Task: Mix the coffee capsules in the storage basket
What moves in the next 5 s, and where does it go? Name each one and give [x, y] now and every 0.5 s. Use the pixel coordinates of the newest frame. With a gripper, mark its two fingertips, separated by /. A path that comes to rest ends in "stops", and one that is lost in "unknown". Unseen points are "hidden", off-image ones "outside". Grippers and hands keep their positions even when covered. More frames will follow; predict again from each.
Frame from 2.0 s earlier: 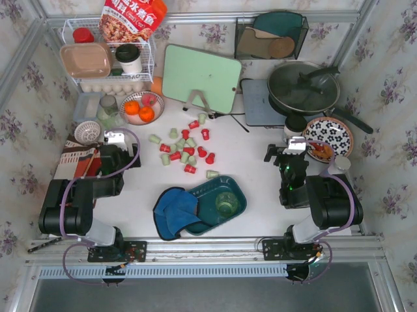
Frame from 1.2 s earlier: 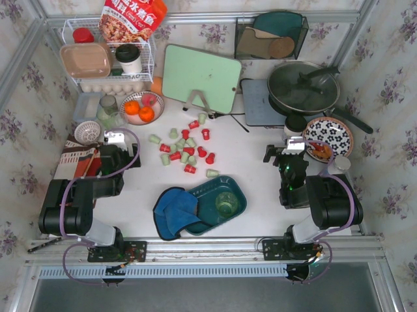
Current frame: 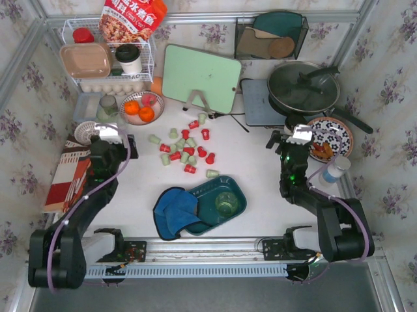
green glass cup: [226, 204] [226, 204] [226, 204] [226, 204] [226, 204] [226, 204] [221, 205] [216, 195] [236, 158] [239, 134] [240, 119]
robot's left gripper: [111, 143]/[134, 142] [103, 164]/[125, 151] [120, 171]/[141, 165] [117, 171]/[138, 165] [117, 171]/[138, 166] [116, 172]/[138, 166] [116, 172]/[138, 167] [116, 172]/[138, 167] [117, 172]/[139, 167] stops
robot's right gripper: [274, 131]/[297, 135] [248, 140]/[269, 139] [235, 165]/[250, 162] [237, 182]/[246, 181] [232, 191]/[239, 189] [230, 202]/[236, 199] [228, 200]/[231, 198] [225, 190]/[225, 190] [246, 153]/[246, 153] [275, 135]/[275, 135] [245, 117]/[245, 117]

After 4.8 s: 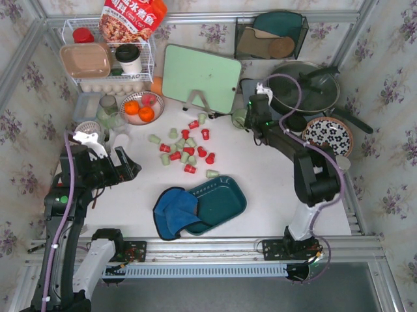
robot's left gripper: [119, 172]/[140, 167] [120, 172]/[141, 167] [120, 172]/[141, 167] [121, 172]/[141, 167] [121, 172]/[141, 167] [121, 172]/[141, 167] [121, 172]/[141, 167] [121, 172]/[142, 167] [124, 174]/[144, 168] [138, 181]/[161, 180] [148, 193]/[168, 198]
robot's right gripper: [251, 119]/[251, 119] [243, 117]/[245, 118] [241, 113]/[254, 114] [243, 117]/[250, 117] [245, 117]/[245, 117] [243, 118]/[245, 118] [245, 117]/[256, 116] [242, 125]/[255, 124] [239, 147]/[256, 144] [237, 154]/[255, 151] [236, 154]/[253, 151]

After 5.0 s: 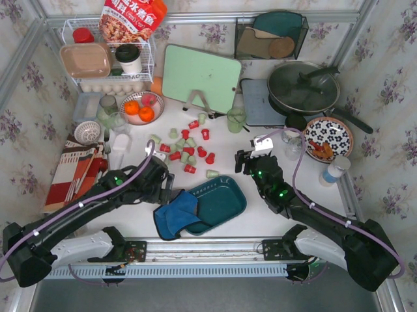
blue and grey cloth: [176, 213] [176, 214] [176, 214] [171, 195] [166, 177] [176, 171] [182, 168] [194, 164] [230, 157] [273, 159] [296, 178]
robot's left gripper: [148, 194]/[168, 199] [151, 208]/[170, 213] [165, 210]/[166, 211] [154, 190]/[154, 190] [157, 155]/[157, 155] [178, 141]/[178, 141] [186, 142]/[186, 142] [183, 145]/[183, 145] [144, 147]/[160, 155] [117, 174]/[135, 183] [119, 179]/[136, 189]
robot's right gripper: [236, 154]/[253, 151] [234, 156]/[252, 152] [234, 156]/[251, 152] [234, 156]/[251, 152] [216, 161]/[231, 150] [195, 166]/[206, 144] [182, 166]/[192, 145] [187, 155]/[187, 155] [222, 128]/[222, 128] [284, 147]/[284, 147] [314, 167]/[314, 167]

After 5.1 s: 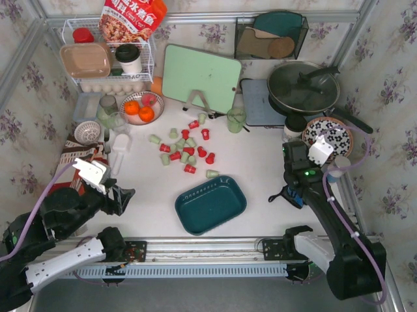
teal storage basket: [210, 205] [210, 205] [210, 205] [210, 205] [210, 205] [210, 205] [215, 202] [221, 203] [223, 203] [225, 203] [229, 200]
robot's left gripper: [118, 180]/[135, 190] [116, 180]/[133, 190] [120, 180]/[137, 189] [155, 179]/[169, 188] [184, 179]/[196, 190] [187, 188]/[195, 195] [191, 193]/[197, 199] [195, 194]/[200, 199] [197, 196]/[202, 200] [203, 195]/[204, 196] [206, 192]/[206, 192]
robot's right gripper: [310, 172]/[310, 172] [303, 181]/[305, 182] [303, 158]/[320, 172] [284, 150]/[298, 156] [268, 154]/[281, 157] [254, 157]/[266, 157] [251, 157]/[264, 157] [250, 158]/[263, 158] [249, 158]/[262, 158] stops

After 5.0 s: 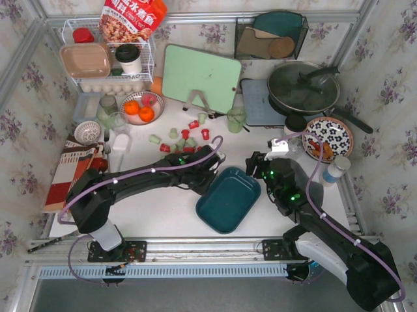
teal storage basket: [229, 200] [235, 178] [239, 170] [241, 167] [241, 165] [243, 161] [244, 157] stops
robot's left gripper: [206, 193]/[206, 193] [215, 177]/[215, 177] [221, 169]/[221, 169] [221, 167]/[221, 167] [219, 169]/[223, 169] [197, 155]/[211, 157] [164, 168]/[179, 171] [161, 172]/[176, 176] [161, 175]/[176, 178] [155, 174]/[174, 177] [157, 171]/[176, 172]
robot's right gripper: [247, 159]/[261, 158] [250, 156]/[265, 157] [257, 158]/[270, 161] [258, 164]/[267, 166] [259, 166]/[259, 166] [265, 156]/[265, 156] [264, 151]/[264, 151] [264, 150]/[265, 150] [260, 146]/[266, 145] [250, 145]/[265, 143] [238, 154]/[251, 150]

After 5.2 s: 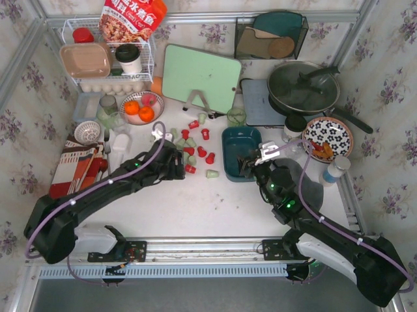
red coffee capsule: [190, 169] hidden hidden hidden [229, 156] [230, 162] [232, 170] stops
robot's left gripper: [168, 173]/[184, 173] [181, 170]/[198, 172] [183, 168]/[198, 171] [187, 169]/[194, 171] [207, 156]/[215, 159] [233, 153]/[241, 157] [222, 150]/[240, 158] [190, 142]/[212, 147] [144, 155]/[166, 151] [141, 144]/[159, 138] [149, 145]/[165, 137]
robot's right gripper: [237, 153]/[249, 149] [235, 154]/[248, 150] [232, 155]/[245, 150] [232, 156]/[244, 151] [243, 153]/[256, 150] [254, 152]/[267, 151] [253, 152]/[267, 151] [254, 152]/[268, 152] [251, 152]/[270, 152] [249, 152]/[269, 152] [246, 153]/[266, 152]

